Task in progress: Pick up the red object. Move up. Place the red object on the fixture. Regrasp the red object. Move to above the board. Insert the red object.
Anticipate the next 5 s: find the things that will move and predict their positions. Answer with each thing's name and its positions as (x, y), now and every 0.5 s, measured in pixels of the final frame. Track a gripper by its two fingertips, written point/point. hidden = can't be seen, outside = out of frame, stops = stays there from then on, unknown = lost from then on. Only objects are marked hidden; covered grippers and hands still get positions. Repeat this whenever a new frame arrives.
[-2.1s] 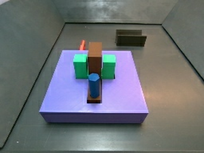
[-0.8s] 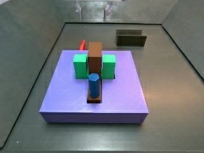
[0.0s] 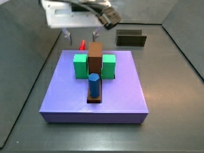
red stepped peg: (82, 47) (82, 47) (82, 47) (82, 47) (82, 47) (82, 47) (82, 47) (81, 43) (79, 40) (80, 36) (90, 28)
gripper: (93, 43)/(71, 44) (91, 48)/(70, 50) (93, 49)/(71, 50) (92, 52)/(71, 52) (91, 54)/(70, 54) (85, 54)/(76, 54) (87, 54)/(77, 54) (85, 55)/(75, 55) (85, 53)/(75, 53) (84, 42)/(74, 42) (95, 32)/(85, 33)

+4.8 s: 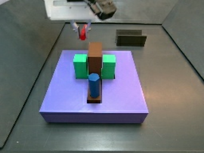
red stepped peg: (84, 33) (99, 21) (105, 16) (111, 11) (117, 7) (124, 16) (131, 26) (134, 33) stops
gripper: (89, 37)/(79, 37) (103, 25)/(93, 25) (113, 10)/(102, 10) (122, 1)/(111, 1) (124, 6)/(113, 6) (131, 17)/(121, 17) (137, 25)/(128, 26) (141, 33)/(132, 33) (140, 31)/(131, 32) (140, 30)/(131, 31) (144, 30)/(127, 33)

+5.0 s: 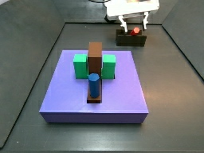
gripper: (144, 30)/(127, 33) (147, 21)/(125, 24) (153, 16)/(130, 18) (155, 15)/(133, 16) (156, 15)/(134, 15) (151, 17)/(130, 16) (148, 18)/(127, 18) (144, 24)/(124, 23) (143, 27)/(122, 28) (140, 30)/(120, 32) (141, 30)/(121, 32)

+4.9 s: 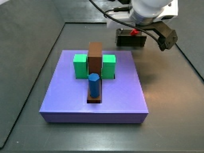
gripper: (141, 30)/(121, 32) (142, 31)/(122, 32) (143, 32)/(122, 33) (136, 32)/(127, 33) (135, 34)/(126, 35) (133, 35)/(124, 36) (133, 35)/(123, 35) outside outside outside outside

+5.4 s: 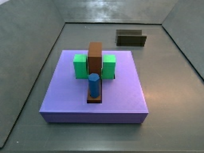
red stepped peg: hidden hidden hidden hidden hidden hidden (133, 2) (128, 6) (122, 9) (117, 9) (112, 9)

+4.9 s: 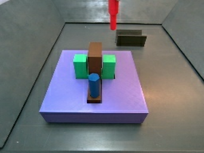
red stepped peg: (113, 9) (107, 12) (97, 14) (90, 15) (92, 16) (92, 14) (92, 8) (93, 7) (98, 15) (106, 19) (109, 16)
gripper: outside (113, 3)/outside (100, 8)/(88, 2) (92, 11)/(81, 3) (96, 11)/(83, 5) (100, 7)/(84, 1) outside outside (109, 8)/(92, 5) (116, 13)/(102, 11) (119, 7)/(105, 6)

